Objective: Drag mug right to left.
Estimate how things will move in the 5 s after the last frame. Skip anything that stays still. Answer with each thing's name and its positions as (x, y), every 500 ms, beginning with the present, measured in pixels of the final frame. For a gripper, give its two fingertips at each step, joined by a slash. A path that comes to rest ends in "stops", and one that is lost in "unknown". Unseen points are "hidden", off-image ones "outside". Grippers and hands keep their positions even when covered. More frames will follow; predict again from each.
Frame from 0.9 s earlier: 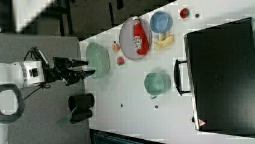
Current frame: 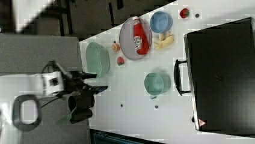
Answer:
green mug: (157, 84) (157, 84) (157, 84) (157, 84) (153, 85) (149, 86) (143, 87) (137, 88) (131, 89) (124, 90) (118, 90)
black robot gripper: (97, 75)/(108, 87) (125, 83)/(132, 89) (148, 88)/(151, 89) (150, 85)/(153, 86) (147, 85)/(150, 86) (143, 86)/(145, 87) (137, 88)/(139, 88) (131, 88)/(133, 88) (125, 88)/(127, 88) (119, 90)/(121, 90) (113, 91)/(115, 91)

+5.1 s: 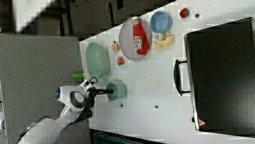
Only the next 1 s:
black robot gripper: (112, 91)/(114, 91) (100, 90)/(105, 91) (88, 88)/(95, 91)

